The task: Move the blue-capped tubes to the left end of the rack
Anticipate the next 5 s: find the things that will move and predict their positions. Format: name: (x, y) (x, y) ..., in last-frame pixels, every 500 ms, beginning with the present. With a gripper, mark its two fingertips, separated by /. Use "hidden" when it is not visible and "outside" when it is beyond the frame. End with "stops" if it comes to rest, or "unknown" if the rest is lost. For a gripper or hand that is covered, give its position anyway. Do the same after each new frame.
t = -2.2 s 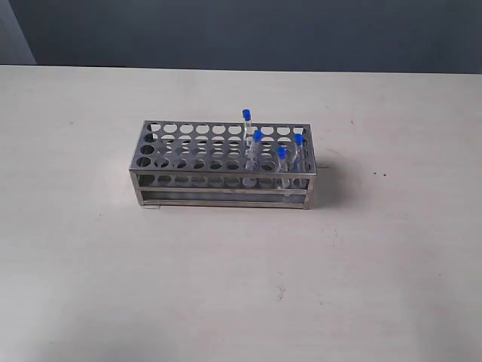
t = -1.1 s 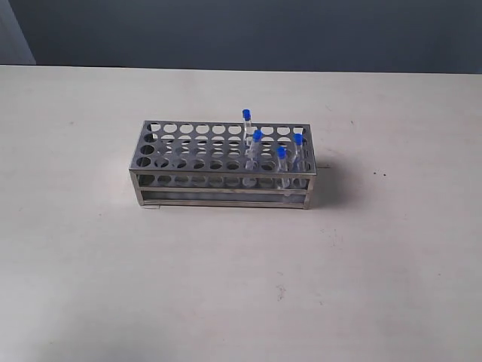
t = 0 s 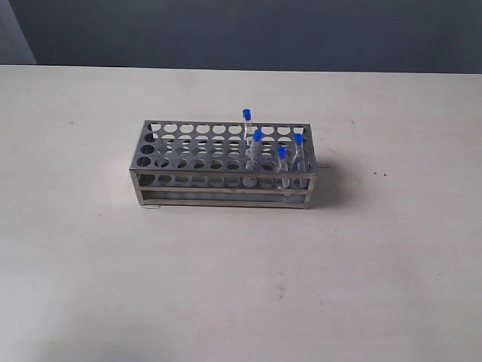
blue-capped clear tube: (253, 158) (253, 158) (253, 158) (252, 158) (233, 129) (203, 80) (160, 102) (155, 129) (154, 126) (155, 130) (157, 135)
robot's right gripper: outside (240, 79)/(269, 61) (238, 136)/(267, 122) (242, 151)/(252, 146) (237, 126)/(246, 122) (197, 71)/(207, 65) (145, 98)/(154, 93) (144, 107)/(152, 102) (140, 101)/(149, 97) (135, 112)/(155, 103) (149, 113)/(173, 102)

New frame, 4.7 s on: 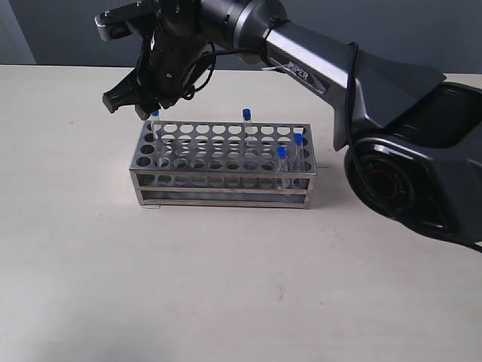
blue-capped clear tube: (249, 138) (249, 138) (249, 138) (252, 139) (252, 124) (238, 98) (169, 93) (153, 118) (153, 133) (153, 141) (155, 148)
robot's right gripper: (136, 118)/(160, 108) (181, 79)/(205, 65) (228, 117)/(249, 104) (241, 122)/(246, 119) (234, 103)/(238, 100) (223, 80)/(228, 77) (144, 70)/(149, 67) (133, 97)/(137, 94) (136, 111)/(140, 108) (133, 121)/(137, 119) (121, 128)/(140, 116)

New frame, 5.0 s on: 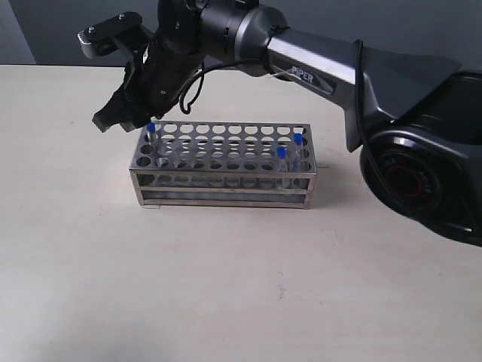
blue-capped clear tube: (284, 172) (284, 172) (284, 172) (284, 172) (284, 172) (284, 172) (284, 172) (284, 172) (270, 159) (202, 97) (152, 116)
robot's right gripper: (121, 128)/(140, 116) (147, 97)/(170, 84) (254, 139)/(275, 125) (261, 154)/(283, 141) (258, 167)/(279, 154) (275, 156)/(276, 156) (271, 157)/(279, 152) (262, 161)/(282, 147) (270, 166)/(278, 160) (220, 79)/(229, 73) (128, 110)/(136, 105)

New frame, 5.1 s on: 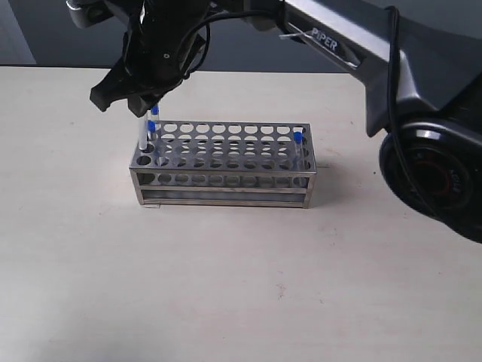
blue-capped clear tube: (143, 124) (150, 145) (151, 149) (151, 154) (152, 158) stops
blue-capped clear tube: (300, 160) (300, 160) (300, 160) (300, 160) (300, 160) (300, 160) (300, 160) (302, 160) (209, 100) (181, 119) (153, 137)
robot's right gripper: (129, 114)/(138, 109) (137, 132)/(145, 126) (134, 146)/(143, 141) (124, 142)/(152, 128) (172, 79)/(199, 61) (267, 135)/(288, 120) (281, 155)/(300, 140) (286, 156)/(295, 150) (201, 91)/(211, 84) (125, 124)/(134, 117) (129, 142)/(138, 135)

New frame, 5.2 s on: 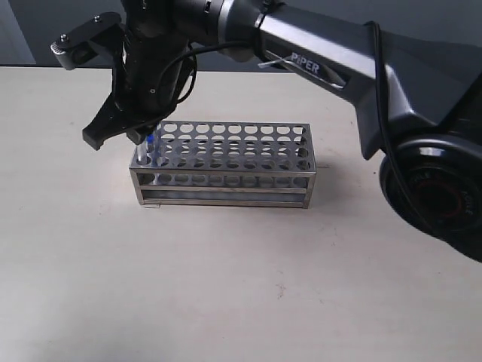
blue-capped clear tube: (142, 144) (142, 153) (143, 158) (144, 165) stops
robot's right gripper: (128, 143)/(137, 136) (126, 151)/(135, 144) (120, 156)/(129, 149) (114, 171)/(135, 157) (115, 168)/(141, 152) (116, 140)/(144, 123) outside outside (339, 61)/(357, 51) outside outside

